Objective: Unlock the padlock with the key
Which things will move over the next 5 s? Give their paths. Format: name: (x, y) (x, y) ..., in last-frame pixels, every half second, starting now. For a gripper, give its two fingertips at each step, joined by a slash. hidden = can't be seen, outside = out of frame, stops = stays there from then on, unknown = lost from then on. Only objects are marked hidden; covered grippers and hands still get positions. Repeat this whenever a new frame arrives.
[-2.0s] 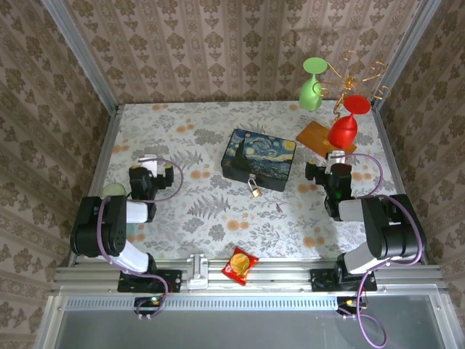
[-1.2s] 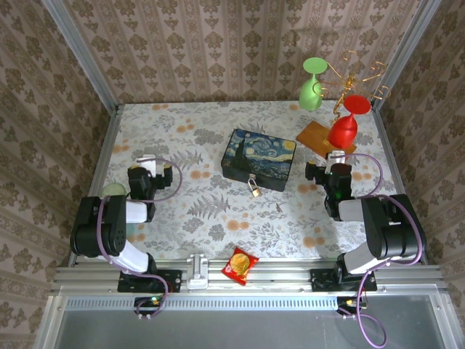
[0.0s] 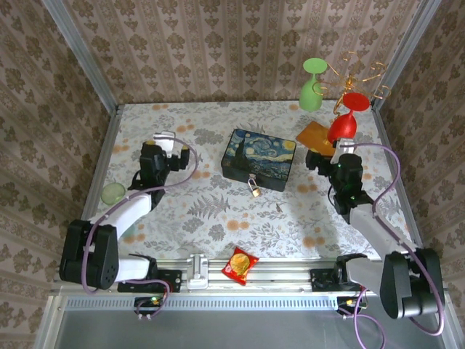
robot's left gripper: (156, 143)/(183, 147) (189, 160)/(212, 161) (227, 185)/(249, 187) (233, 185)/(255, 187) (233, 184)/(255, 186) (232, 185)/(254, 187) (232, 184)/(253, 185) (236, 184)/(252, 180) (254, 194)/(260, 184) (261, 195)/(264, 189) (263, 194)/(265, 191)
robot's right gripper: (313, 150)/(339, 152) (300, 179)/(323, 181) (279, 203)/(298, 203) (274, 212)/(287, 210) (275, 208)/(284, 207) (277, 209)/(283, 208) (278, 207)/(278, 207) (277, 201)/(278, 201) (271, 200)/(272, 200) (265, 202)/(265, 202) (264, 201)/(265, 201)

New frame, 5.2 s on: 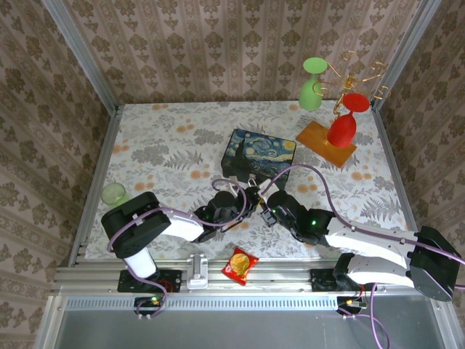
small silver key: hidden hidden (264, 187) (262, 185) (256, 185) (256, 182) (257, 185) (258, 187) (266, 189) (278, 195) (280, 200)
robot's left gripper: (264, 194)/(265, 191) (264, 193)/(264, 193) (259, 171)/(259, 171) (257, 169)/(257, 169) (260, 172)/(260, 172) (259, 171)/(259, 171) (257, 169)/(258, 169) (229, 153)/(242, 167) (226, 165)/(247, 170) (238, 184)/(254, 186) (246, 181)/(258, 182)
robot's right gripper: (264, 200)/(264, 200) (261, 203)/(270, 196) (268, 186)/(279, 180) (265, 186)/(266, 179) (259, 185)/(259, 181) (258, 182)/(259, 181) (256, 180)/(256, 180) (261, 185)/(261, 185) (272, 186)/(272, 186) (282, 200)/(282, 200) (283, 201)/(283, 201)

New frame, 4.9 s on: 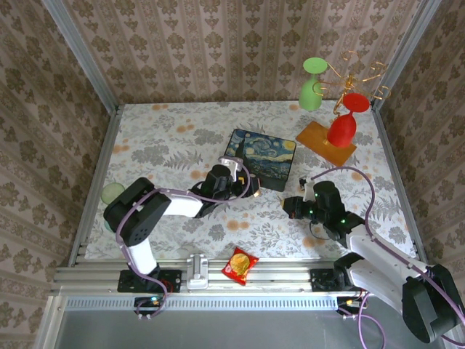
small silver key: (280, 200) (281, 200) (281, 201) (275, 205) (273, 206) (273, 205) (271, 206) (268, 207) (267, 203) (265, 200) (263, 197)
robot's left gripper: (245, 180)/(258, 181) (251, 187)/(259, 188) (255, 186)/(257, 186) (256, 187)/(256, 187) (251, 188)/(255, 187) (255, 190)/(264, 190) (257, 190)/(261, 190) stops
robot's right gripper: (283, 202)/(283, 202) (284, 202)/(284, 202) (285, 203)/(285, 203) (277, 206)/(277, 206) (273, 209)/(273, 210) (277, 209)/(277, 209) (277, 211)/(277, 211) (271, 210)/(271, 210) (269, 201)/(269, 201) stops

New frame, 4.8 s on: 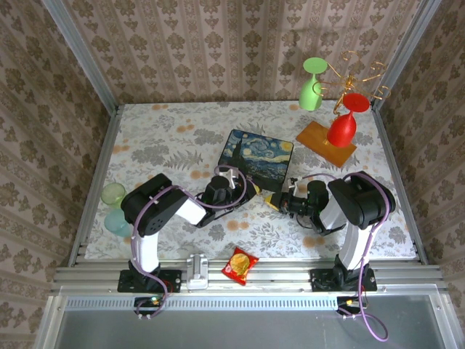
robot's right gripper: (266, 199)/(266, 199) (266, 198)/(266, 198) (268, 195)/(268, 195) (268, 195)/(268, 195) (269, 194)/(269, 194) (269, 192)/(269, 192) (271, 196)/(271, 196) (269, 200)/(269, 200) (269, 196)/(276, 198) (266, 198)/(271, 199) (264, 200)/(269, 200)

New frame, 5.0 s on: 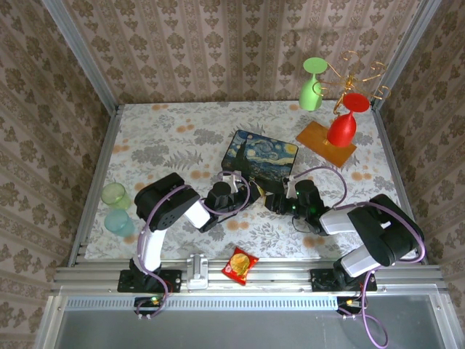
brass padlock: (259, 190) (259, 188) (260, 188) (259, 188) (254, 189) (251, 190) stops
robot's left gripper: (260, 192)/(262, 191) (261, 190)/(263, 188) (262, 189)/(263, 188) (261, 190)/(262, 189) (260, 190)/(261, 190) (256, 190)/(257, 189) (256, 191)/(257, 190) (254, 192)/(255, 192) (254, 194)/(255, 193) (252, 191)/(253, 191) (248, 191)/(249, 190)
robot's right gripper: (264, 200)/(269, 200) (264, 200)/(267, 200) (272, 202)/(275, 202) (268, 200)/(273, 198) (257, 203)/(263, 199) (261, 197)/(262, 197) (261, 199)/(262, 199) (258, 202)/(265, 198) (255, 205)/(261, 198) (251, 199)/(256, 192) (250, 195)/(254, 192)

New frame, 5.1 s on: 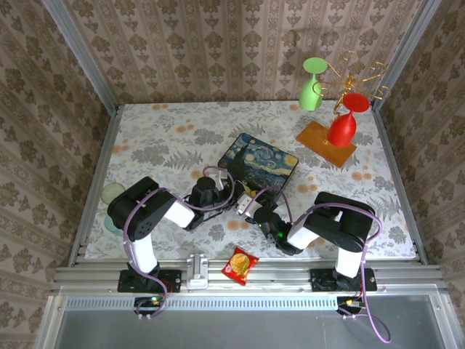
brass padlock: (248, 191) (246, 191) (246, 190) (247, 191) (249, 193) (251, 194) (254, 196) (258, 197) (261, 196) (263, 196) (258, 191)
small silver key: hidden hidden hidden hidden hidden (260, 202) (263, 202) (268, 203) (270, 203) (275, 200) (270, 190)
robot's left gripper: (248, 191)/(249, 190) (249, 191)/(249, 190) (248, 190)/(249, 190) (249, 191)/(250, 191) (251, 194)/(251, 194) (248, 196)/(251, 194) (244, 196)/(249, 195) (246, 195)/(250, 195) (245, 176)/(253, 178) (251, 165)/(258, 168) (237, 173)/(244, 176)
robot's right gripper: (250, 195)/(253, 192) (253, 196)/(258, 192) (255, 196)/(261, 192) (255, 193)/(256, 192) (256, 198)/(257, 198) (261, 204)/(261, 204) (263, 205)/(263, 204) (269, 206)/(269, 206) (270, 205)/(270, 205) (275, 203)/(275, 203) (269, 194)/(269, 194)

